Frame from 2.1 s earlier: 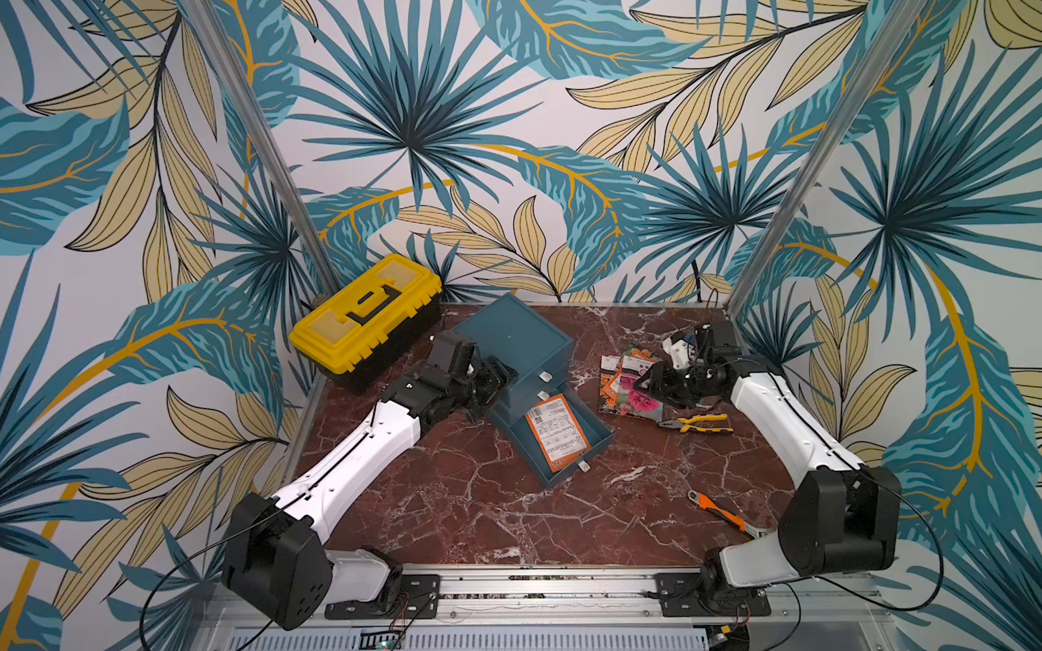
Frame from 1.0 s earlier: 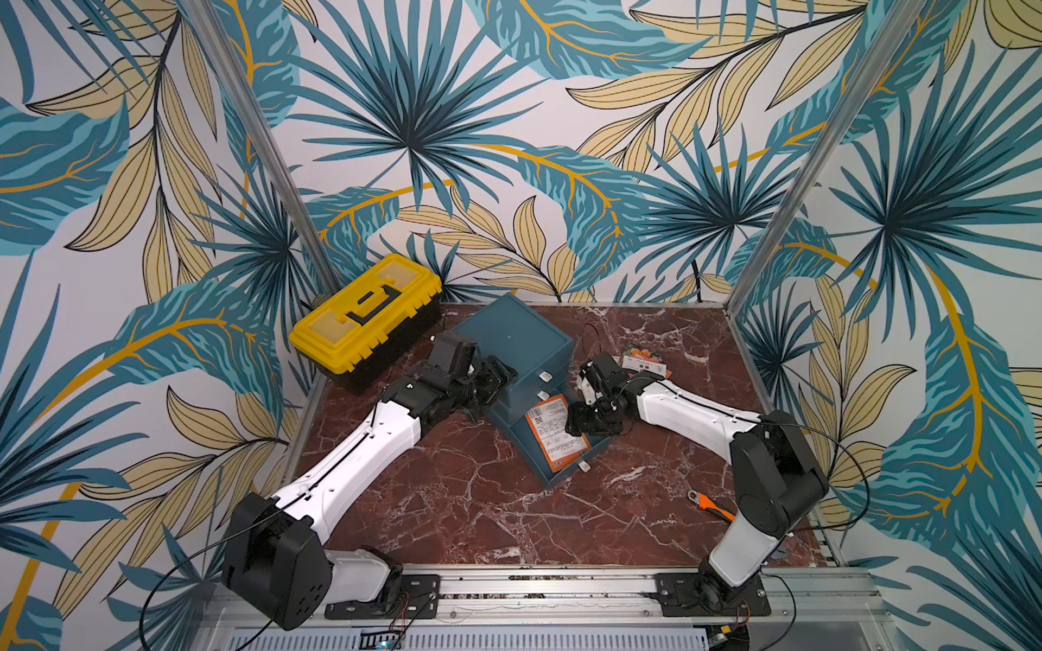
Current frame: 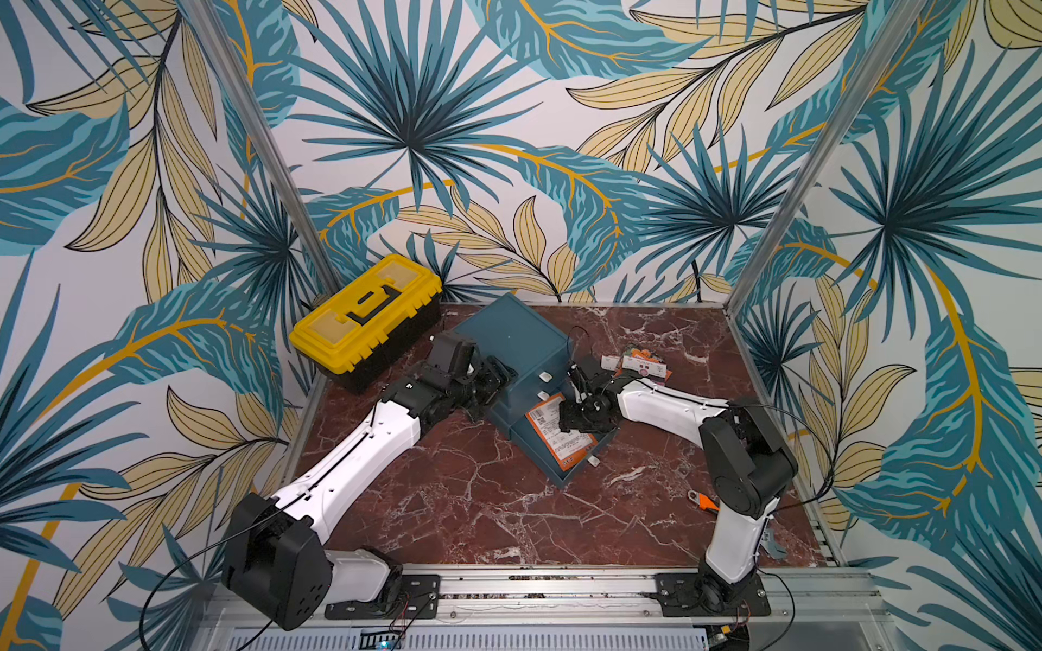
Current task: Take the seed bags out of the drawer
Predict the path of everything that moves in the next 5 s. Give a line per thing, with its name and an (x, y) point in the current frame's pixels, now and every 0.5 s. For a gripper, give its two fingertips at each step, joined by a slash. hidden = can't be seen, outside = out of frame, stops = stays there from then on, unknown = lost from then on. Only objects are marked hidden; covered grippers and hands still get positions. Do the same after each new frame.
orange and white seed bag: (560, 430) (557, 431) (554, 434) (553, 435) (552, 435) (551, 435) (545, 437) (542, 440) (544, 441) (551, 432) (550, 426)
robot's right gripper: (560, 425)/(586, 426) (558, 426)/(582, 427) (544, 424)/(564, 428) (550, 425)/(573, 427) (552, 423)/(578, 423) (552, 428)/(575, 428) (544, 431)/(558, 434) (545, 436)/(546, 436) (555, 437)/(556, 437) (564, 424)/(564, 425) (559, 422)/(560, 423)

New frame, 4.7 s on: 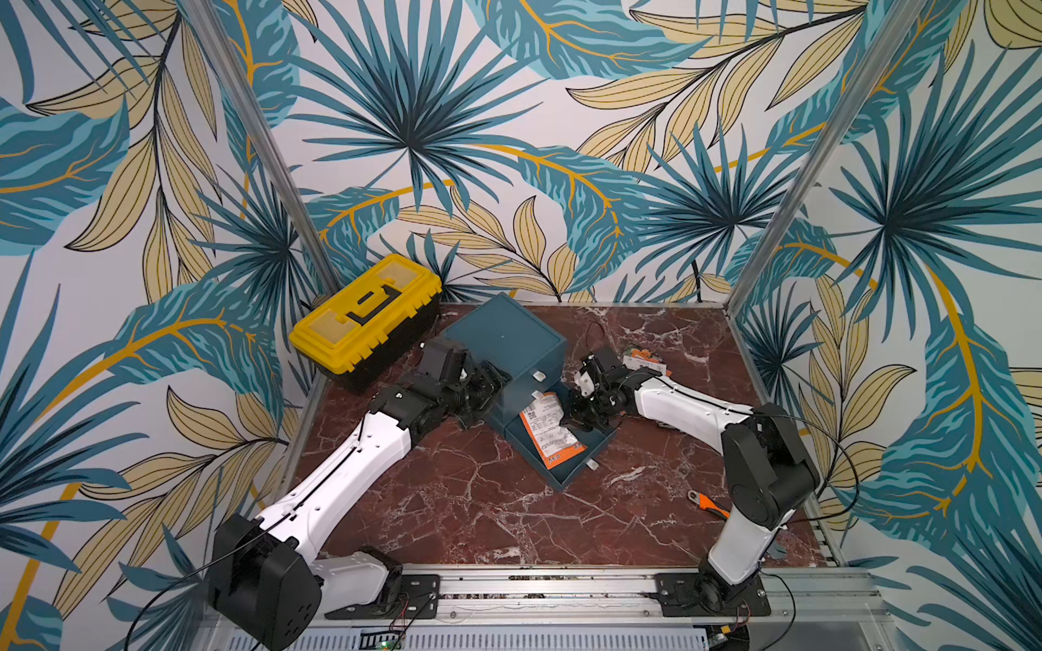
orange and white seed bag: (552, 430) (549, 423) (573, 426) (604, 419) (648, 387) (645, 390) stops
robot's right gripper: (561, 424)/(562, 424) (557, 415)/(557, 415) (572, 424)/(573, 424) (623, 409)/(624, 410) (661, 381)/(661, 381) (657, 387)/(661, 388) (652, 391)/(671, 399) (659, 386)/(680, 398) (624, 447)/(641, 458) (610, 465)/(618, 472) (603, 459)/(609, 464)

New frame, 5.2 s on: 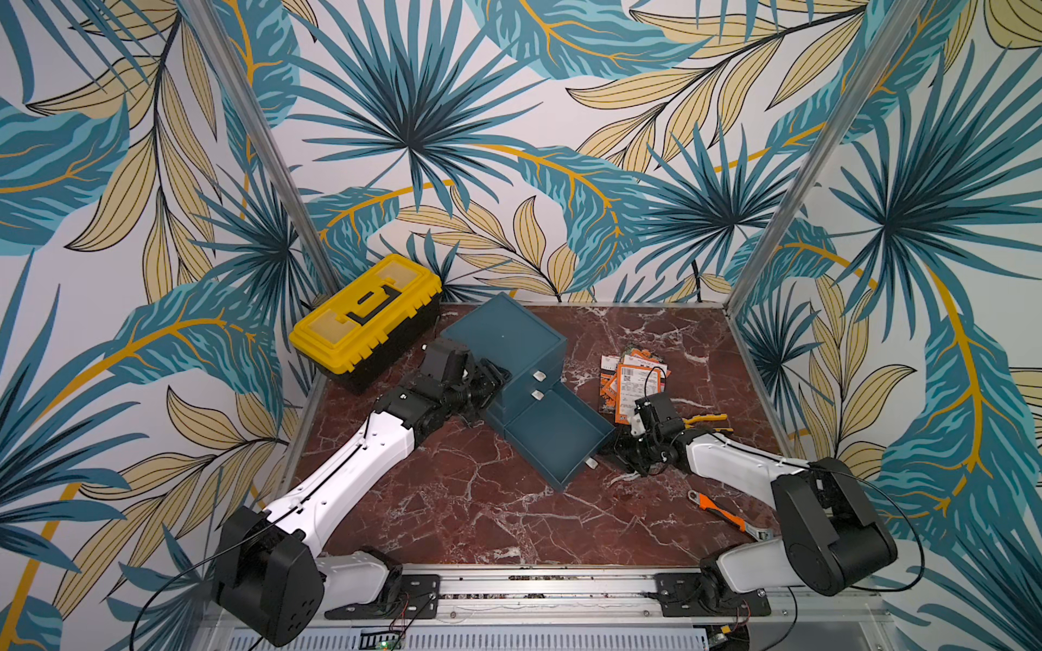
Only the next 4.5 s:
teal drawer: (557, 433) (540, 415) (518, 395) (507, 387) stops
robot's left gripper: (493, 396)/(509, 374) (493, 397)/(509, 374) (493, 397)/(509, 374) (492, 398)/(508, 376) (474, 405)/(495, 380) (385, 400)/(426, 371) (362, 397)/(412, 381) (356, 408)/(400, 393) (365, 397)/(408, 387) (374, 392)/(416, 386)
robot's right gripper: (599, 453)/(604, 458) (579, 435)/(584, 440) (556, 408)/(560, 413) (541, 400)/(545, 406) (555, 398)/(565, 409) (624, 366)/(661, 373) (663, 374)/(714, 376) (664, 400)/(708, 405) (659, 381)/(701, 386) (658, 385)/(699, 390)

